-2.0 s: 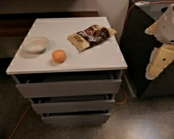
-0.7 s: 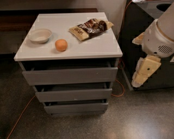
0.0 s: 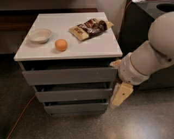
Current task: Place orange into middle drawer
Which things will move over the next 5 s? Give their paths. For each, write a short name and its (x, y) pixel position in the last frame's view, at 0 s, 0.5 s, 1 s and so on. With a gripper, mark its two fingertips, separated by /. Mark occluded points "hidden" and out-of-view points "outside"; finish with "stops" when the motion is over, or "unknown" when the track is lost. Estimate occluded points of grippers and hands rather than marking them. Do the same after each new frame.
robot gripper: (110, 64)/(112, 107) (100, 77)/(102, 118) (94, 83)/(97, 122) (91, 86)/(95, 124) (90, 87)/(95, 124) (90, 88)/(95, 123) (91, 90)/(97, 120) (92, 87)/(98, 115) (91, 86)/(97, 111) (90, 86)/(94, 109) (88, 86)/(92, 109)

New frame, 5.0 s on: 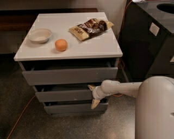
gray drawer: (74, 86) (74, 86) (74, 87) (74, 87) (74, 87) (74, 88) (74, 90) (74, 91) (74, 93) (74, 94) (74, 96)
robot gripper: (88, 86)/(92, 109) (88, 88)/(90, 103) (88, 89)/(89, 96) (88, 89)/(89, 96) (88, 89)/(88, 97) (88, 90)/(88, 97) (88, 93)/(89, 100) (88, 96)/(89, 102) (88, 99)/(89, 105) (88, 101)/(89, 106) (88, 103)/(88, 109)

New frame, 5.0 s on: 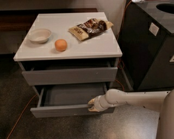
gray drawer: (74, 96) (74, 98) (74, 100) (74, 101) (74, 102) (74, 102) (74, 104) (74, 106) (74, 109) stops
robot gripper: (88, 103)/(88, 109) (88, 107)/(88, 112) (88, 109)/(88, 114) (87, 111)/(88, 116) (87, 112)/(88, 117) (87, 112)/(88, 117) (88, 115)/(88, 120) (89, 119)/(89, 124) (89, 122)/(89, 128) (87, 123)/(87, 126) (84, 113)/(85, 127)

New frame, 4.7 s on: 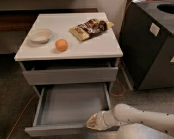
robot gripper: (87, 124)/(87, 126) (82, 108)/(84, 127) (77, 93)/(82, 128) (75, 87)/(79, 123) (73, 80)/(76, 116) (73, 77)/(75, 114) (73, 67)/(70, 105) (72, 56)/(64, 93) (71, 46)/(59, 80) (73, 39)/(59, 68) (76, 35)/(61, 57)

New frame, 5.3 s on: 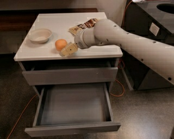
orange: (61, 45) (61, 45) (60, 45) (59, 45) (58, 45) (58, 52) (62, 67) (68, 81) (75, 87) (83, 93) (88, 96)
robot gripper: (75, 33)/(60, 55) (73, 35)/(59, 54) (70, 36)/(58, 53) (65, 38)/(56, 52) (61, 39)/(54, 52) (60, 45)/(53, 59) (63, 61)/(56, 74) (69, 75)/(62, 88) (77, 81)/(70, 94) (84, 88)/(78, 100) (89, 90)/(84, 102)

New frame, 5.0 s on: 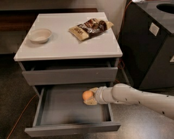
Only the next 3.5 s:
orange: (88, 96) (89, 95) (88, 95) (85, 95) (83, 95) (83, 96) stops
robot gripper: (89, 90)/(84, 102) (90, 90)/(85, 100) (89, 90)/(84, 100) (87, 90)/(82, 100) (85, 90)/(80, 100) (85, 91)/(80, 100) (85, 92)/(80, 101) (85, 92)/(80, 102)

